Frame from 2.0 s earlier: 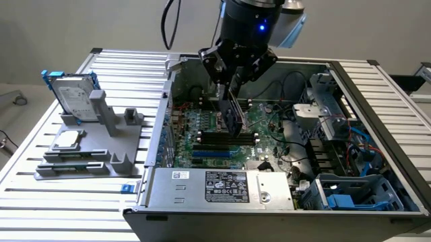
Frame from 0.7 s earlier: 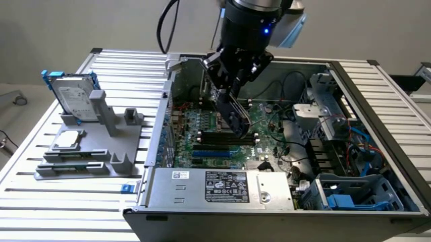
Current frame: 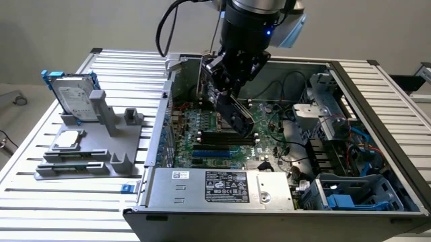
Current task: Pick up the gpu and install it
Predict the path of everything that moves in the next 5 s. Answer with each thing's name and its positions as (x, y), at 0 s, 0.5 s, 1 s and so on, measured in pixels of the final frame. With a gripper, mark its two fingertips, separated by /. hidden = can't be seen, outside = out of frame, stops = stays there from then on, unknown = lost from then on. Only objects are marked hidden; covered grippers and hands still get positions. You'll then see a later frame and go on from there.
black graphics card: (226, 108) (226, 108) (226, 108) (226, 108) (227, 109) (228, 110) (229, 111) (229, 113) (229, 115) (228, 117) (228, 120)
gripper: (230, 98)/(223, 100) (230, 98)/(224, 101) (230, 99)/(224, 103) (230, 100)/(225, 104) (231, 102)/(227, 106) (232, 103)/(229, 107) (233, 104)/(230, 109) (232, 106)/(230, 111) (232, 108)/(231, 114) (232, 110)/(231, 116) (231, 113)/(231, 118)

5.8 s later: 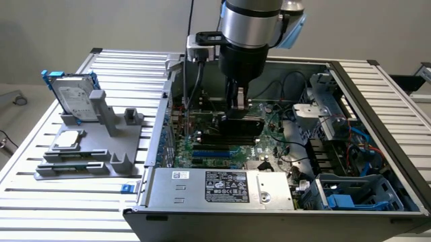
black graphics card: (226, 124) (224, 127) (223, 129) (221, 131) (219, 133) (218, 134) (217, 135) (217, 136) stops
gripper: (229, 117)/(230, 122) (223, 120)/(224, 125) (219, 123)/(220, 129) (219, 124)/(219, 130) (219, 126)/(220, 132) (219, 127)/(220, 133) (219, 129)/(219, 134) stops

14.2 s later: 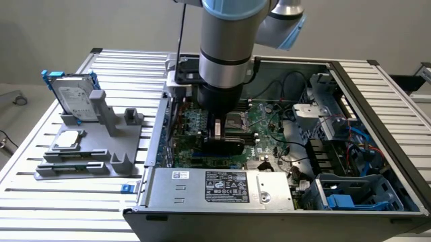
gripper: (211, 138)/(212, 144) (211, 139)/(211, 144) (211, 139)/(211, 145) (211, 138)/(211, 146) (211, 137)/(211, 146) (210, 133)/(211, 142) (210, 129)/(210, 138) (209, 130)/(210, 136) stops

